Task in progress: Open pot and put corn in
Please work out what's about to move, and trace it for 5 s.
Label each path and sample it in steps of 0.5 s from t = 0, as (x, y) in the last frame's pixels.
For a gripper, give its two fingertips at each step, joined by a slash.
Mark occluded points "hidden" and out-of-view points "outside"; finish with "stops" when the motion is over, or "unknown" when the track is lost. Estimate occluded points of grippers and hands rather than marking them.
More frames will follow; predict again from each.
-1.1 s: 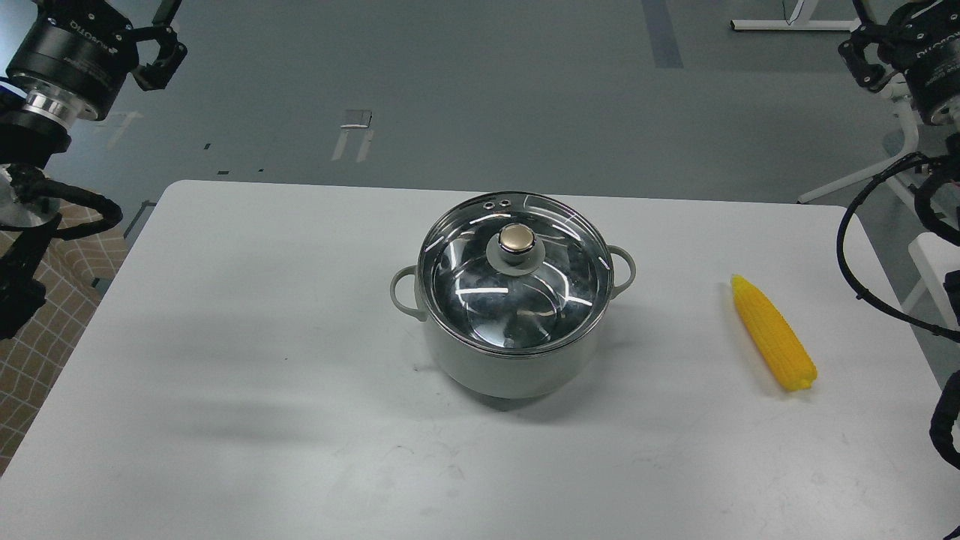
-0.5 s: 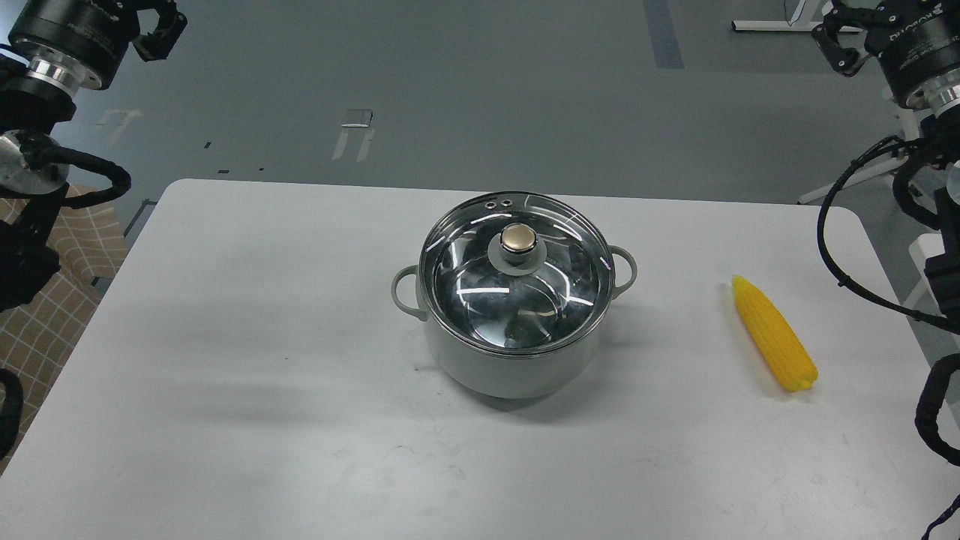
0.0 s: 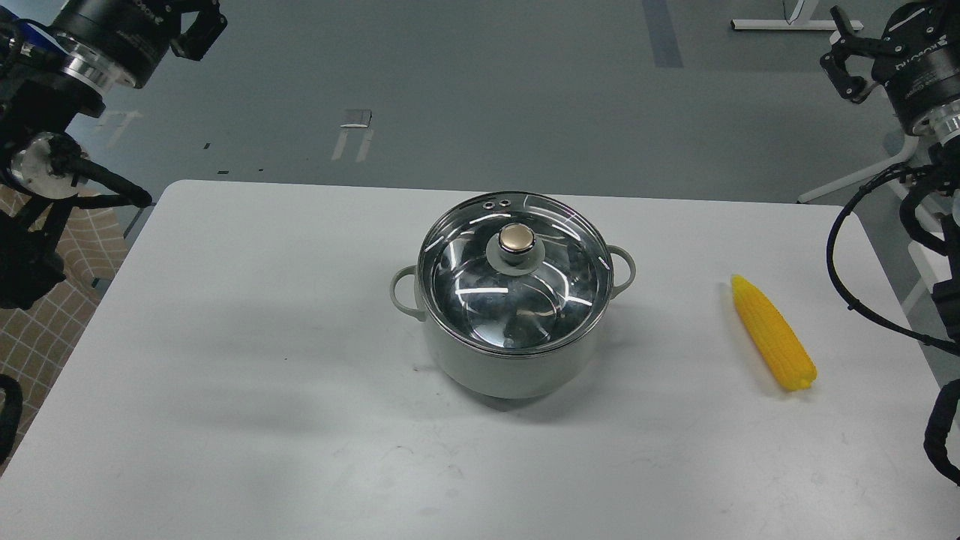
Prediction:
glass pot lid with gold knob: (514, 272) (514, 272) (514, 272) (514, 272) (514, 272) (516, 265) (464, 232) (249, 218) (237, 292) (240, 323) (238, 332)
robot's left gripper: outside outside (538, 193)/(505, 140) (560, 241)/(530, 200) (546, 259)/(520, 225) (534, 245)/(523, 230) (503, 177)/(492, 159) (256, 188)/(240, 176) (245, 269)/(230, 261) (247, 299)/(230, 291) (250, 304)/(211, 289)
robot's right gripper: outside/(845, 11) outside/(909, 1) outside outside outside/(958, 13) outside outside outside/(956, 47) outside/(953, 46) outside/(944, 45) outside/(935, 46)

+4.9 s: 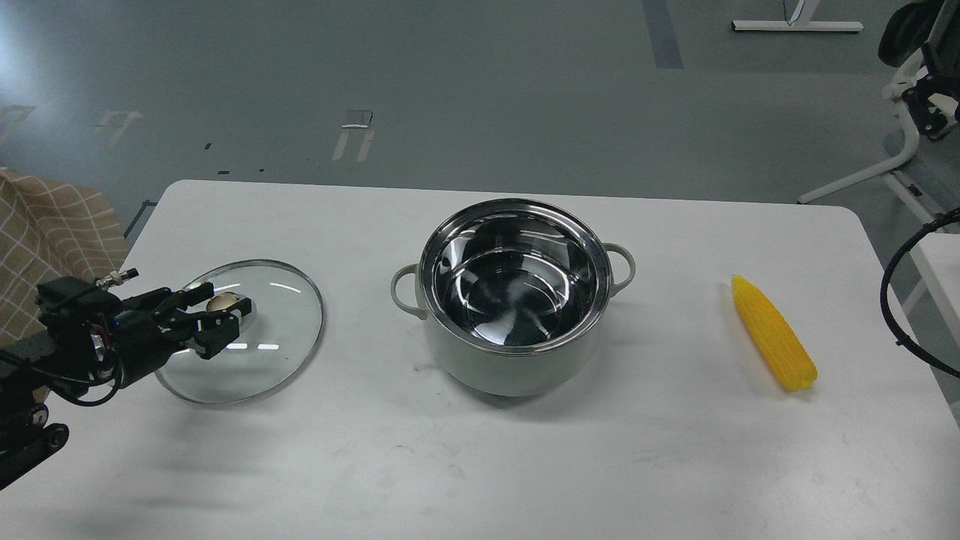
yellow corn cob: (774, 333) (774, 333) (774, 333) (774, 333) (773, 333) (781, 311) (733, 116) (532, 243) (518, 277) (516, 298) (514, 301)
robot's left gripper: (250, 304)/(213, 289) (235, 197)/(189, 191) outside outside outside outside outside outside outside outside outside
robot's right gripper: outside/(934, 45) outside/(945, 104) (890, 88)/(925, 126) (794, 252)/(854, 257) (752, 336)/(783, 338) (776, 320)/(776, 320) (745, 123)/(745, 123) (526, 254)/(536, 250) (510, 276)/(547, 261) (513, 196)/(563, 187) outside

